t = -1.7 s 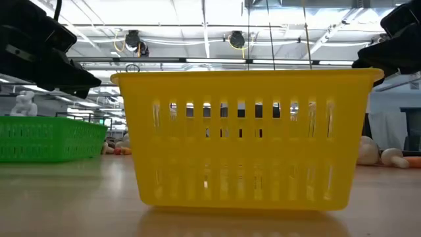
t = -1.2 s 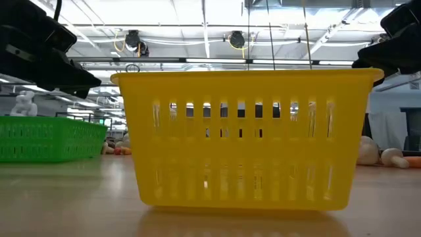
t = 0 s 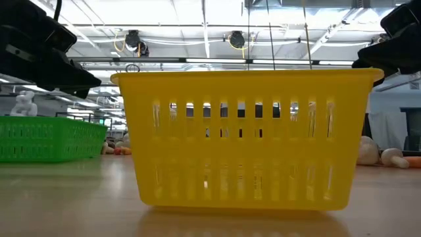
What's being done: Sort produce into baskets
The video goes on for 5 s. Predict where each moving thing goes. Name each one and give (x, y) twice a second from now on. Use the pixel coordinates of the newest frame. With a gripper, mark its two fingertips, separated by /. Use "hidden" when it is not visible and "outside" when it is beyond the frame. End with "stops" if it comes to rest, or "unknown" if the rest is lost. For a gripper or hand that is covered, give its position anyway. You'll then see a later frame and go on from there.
robot's left gripper: (97, 84)/(97, 84) (97, 84)/(97, 84) (105, 86)/(105, 86) (107, 55)/(107, 55) (116, 42)/(115, 41) (152, 19)/(149, 14) (140, 44)/(136, 35) (122, 46)/(119, 40) (120, 55)/(117, 49) stops
robot's right gripper: (359, 57)/(359, 57) (358, 55)/(358, 55) (351, 29)/(351, 29) (334, 38)/(331, 42) (316, 37)/(311, 43) (288, 45)/(285, 48) (263, 75)/(260, 77) (250, 125)/(243, 120) (252, 144)/(246, 139) (249, 149)/(245, 145) (244, 162)/(241, 157)

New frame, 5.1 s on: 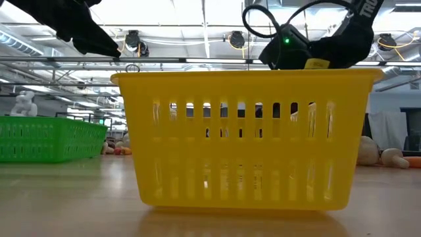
orange pepper with dark stem: hidden hidden (246, 85) (226, 41) (231, 101) (254, 174) stops
robot's left gripper: (120, 54)/(117, 47) (120, 54)/(117, 47) (123, 49)/(120, 41) (126, 44)/(123, 36) (126, 38)/(121, 28) (128, 34)/(123, 22) (129, 33)/(124, 21) (130, 33)/(125, 23) stops
robot's right gripper: (244, 162)/(242, 158) (247, 157)/(246, 157) (241, 71)/(240, 72) (217, 45)/(214, 47) (223, 64)/(215, 70) (268, 54)/(256, 63) (382, 70)/(374, 74) (417, 117)/(419, 119) (418, 142)/(416, 141) (411, 155)/(408, 154) (414, 170)/(410, 167)

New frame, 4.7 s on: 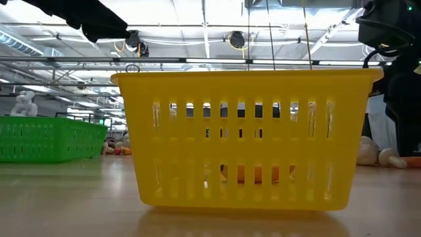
orange pepper with dark stem: (257, 174) (257, 174) (257, 174) (257, 174) (257, 174) (257, 174) (253, 174) (250, 174) stops
orange carrot: (409, 162) hidden hidden (328, 72) (275, 50) (235, 54) (220, 97) (211, 150) (205, 182) stops
robot's right gripper: (406, 156)/(404, 156) (415, 173)/(412, 169) (410, 164)/(409, 164) (340, 95)/(339, 96) (266, 53)/(263, 55) (231, 66)/(227, 70) (248, 66)/(237, 76) (265, 54)/(262, 58) (285, 108)/(286, 108) (291, 137)/(294, 135) (299, 155)/(300, 153)

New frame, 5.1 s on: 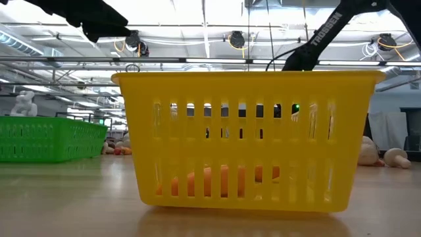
red chili pepper: hidden hidden hidden hidden hidden (234, 46) (217, 96) (213, 172) stops
robot's left gripper: (131, 32)/(127, 22) (131, 33)/(127, 23) (131, 33)/(127, 23) (131, 33)/(127, 23) (132, 38)/(129, 28) (133, 44)/(131, 33) (129, 45)/(127, 37) (129, 50)/(127, 43) (121, 58)/(118, 51) (117, 62)/(114, 57) (112, 68)/(110, 65)
robot's right gripper: (300, 155)/(301, 153) (308, 156)/(309, 155) (303, 147)/(303, 147) (270, 114)/(270, 115) (242, 43)/(240, 46) (228, 59)/(225, 62) (220, 79)/(215, 83) (223, 75)/(215, 81) (183, 82)/(184, 86) (140, 100)/(152, 109) (117, 120)/(131, 126)

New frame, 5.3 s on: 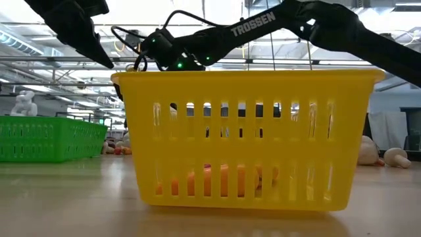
orange carrot: (209, 182) (209, 182) (209, 182) (209, 182) (209, 182) (209, 182) (209, 182) (209, 182) (211, 182) (221, 183) (228, 183)
orange carrot: (127, 151) (127, 151) (127, 151) (129, 150) hidden hidden hidden (254, 26) (255, 55) (271, 178) (282, 179)
robot's left gripper: (113, 67)/(111, 65) (114, 67)/(112, 64) (113, 67)/(111, 65) (114, 67)/(111, 64) (114, 67)/(111, 64) (113, 67)/(111, 64) (117, 64)/(116, 62) (132, 48)/(131, 43) (139, 52)/(138, 47) (140, 55)/(139, 51) (141, 56)/(140, 53)
robot's right gripper: (127, 124)/(140, 128) (119, 140)/(133, 143) (124, 156)/(138, 158) (130, 159)/(136, 159) (150, 126)/(153, 126) (199, 118)/(200, 117) (222, 83)/(223, 83) (275, 9)/(271, 16) (267, 52)/(260, 58) (262, 53)/(246, 67) (358, 48)/(341, 65)

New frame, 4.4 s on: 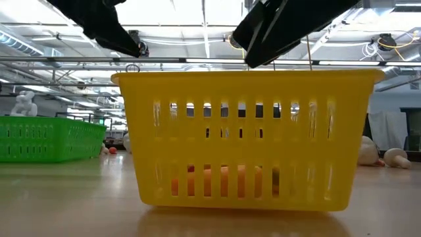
orange carrot: (268, 178) (282, 179) stops
red chili pepper: hidden hidden hidden hidden hidden hidden hidden (403, 113) (318, 60) (240, 54) (230, 76)
robot's right gripper: (265, 52)/(250, 65) (320, 42)/(305, 60) outside outside outside outside outside outside (285, 40)/(284, 43) (218, 37)/(216, 40) (217, 57)/(214, 64)

